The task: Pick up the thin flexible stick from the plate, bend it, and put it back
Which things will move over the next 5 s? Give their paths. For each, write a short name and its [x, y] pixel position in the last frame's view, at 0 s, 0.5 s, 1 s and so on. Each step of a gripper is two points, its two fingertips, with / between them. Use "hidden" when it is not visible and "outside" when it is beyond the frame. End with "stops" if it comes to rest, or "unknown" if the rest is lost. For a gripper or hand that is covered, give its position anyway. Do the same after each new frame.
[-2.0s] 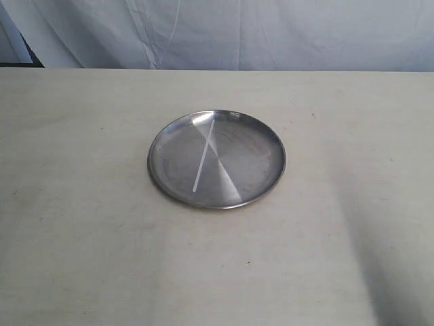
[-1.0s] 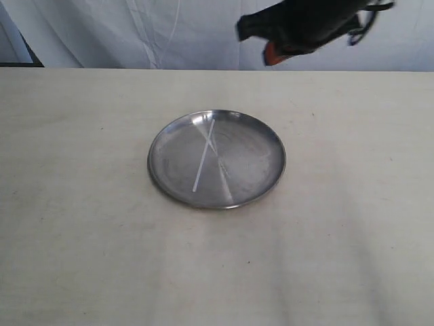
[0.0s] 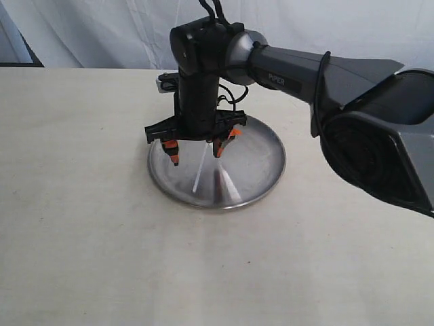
thin translucent glow stick: [204, 156] [202, 155] [195, 141] [201, 108] [235, 126] [243, 131] [232, 134] [149, 125] [140, 145] [99, 173] [58, 232]
robot's left gripper: outside outside outside outside outside outside outside outside outside outside [18, 188]/outside
robot's right gripper: [175, 160]/[213, 152] [197, 174]/[200, 173] [197, 150]/[199, 149] [208, 123]/[210, 122] [248, 151]/[251, 150] [256, 165]/[259, 164] [239, 166]/[242, 165] [157, 162]/[160, 161] [152, 185]/[155, 184] [133, 205]/[135, 203] [68, 265]/[71, 262]

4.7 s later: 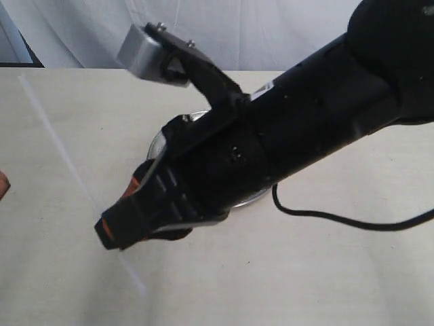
thin translucent glow stick: [83, 185] [42, 263] [32, 272] [36, 266] [52, 262] [55, 262] [43, 264] [32, 266] [25, 270] [20, 273] [13, 274]
robot's left gripper: outside [21, 193]/[14, 192] [24, 201]/[24, 201] [23, 199]/[22, 199] [16, 192]/[15, 192] [18, 193]/[17, 193] [25, 200]/[24, 200] [31, 206]/[31, 207] [26, 201]/[27, 202] [2, 177]/outside outside
robot's right gripper: [104, 228]/[107, 226] [35, 299]/[39, 295] [31, 309]/[35, 306] [11, 271]/[79, 227] [48, 313]/[74, 293] [62, 293]/[66, 290] [21, 292]/[65, 262] [15, 290]/[19, 287] [4, 295]/[8, 291] outside/[4, 288] [2, 314]/[6, 310]

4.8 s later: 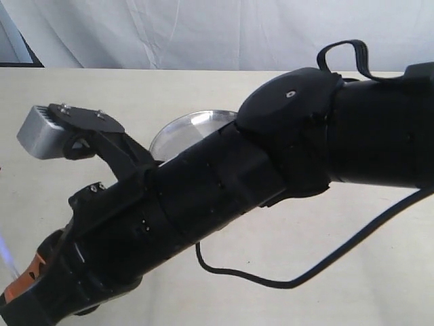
thin translucent glow stick: [17, 275] [8, 273] [34, 270] [71, 243] [87, 218] [93, 196] [85, 146] [85, 122] [85, 122] [88, 126] [89, 126]
robot's left gripper: outside [4, 179]/[4, 179] [7, 180]/[7, 180] [28, 117]/[28, 117] [93, 115]/[95, 116] [101, 111]/[103, 113] [87, 80]/[91, 79] [96, 92]/[97, 93] [98, 95]/[99, 96] [101, 102]/[102, 104] [101, 103]/[102, 104]
robot's right gripper: outside/[3, 307] outside outside [65, 254]/[70, 250] [75, 242]/[80, 238] [76, 223]/[81, 219] [74, 180]/[79, 177] [66, 161]/[71, 159] [42, 210]/[94, 185] [79, 218]/[83, 216] [85, 230]/[89, 227]

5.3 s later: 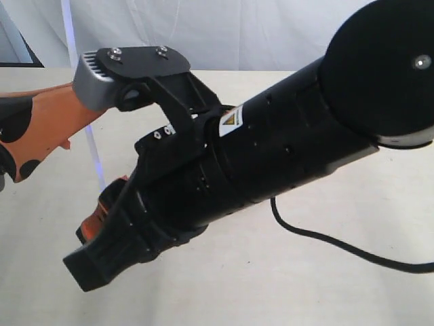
thin translucent glow stick: [87, 122] [89, 117] [91, 111] [94, 106] [142, 124] [189, 143] [226, 150] [221, 120] [224, 140] [224, 149] [224, 148]
robot's left gripper: [99, 97]/[100, 99] [98, 96]/[99, 98] [98, 96]/[99, 97] [93, 95]/[101, 99] [96, 108]/[109, 116] [93, 113]/[100, 116] [8, 100]/[8, 101] outside outside stops
robot's right gripper: [80, 239]/[104, 219] [79, 164]/[83, 162] [80, 164]/[83, 162] [83, 159]/[86, 157] [125, 140]/[128, 139] [194, 157]/[196, 156] [233, 189]/[234, 188] [228, 141]/[229, 140] [224, 151]/[227, 150] [221, 143]/[237, 137] [329, 54]/[329, 54]

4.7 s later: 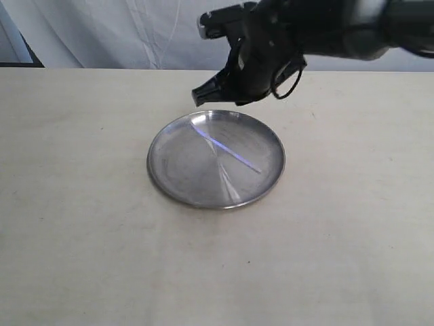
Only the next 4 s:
robot's right gripper: [237, 99]/[240, 98] outside outside outside stops

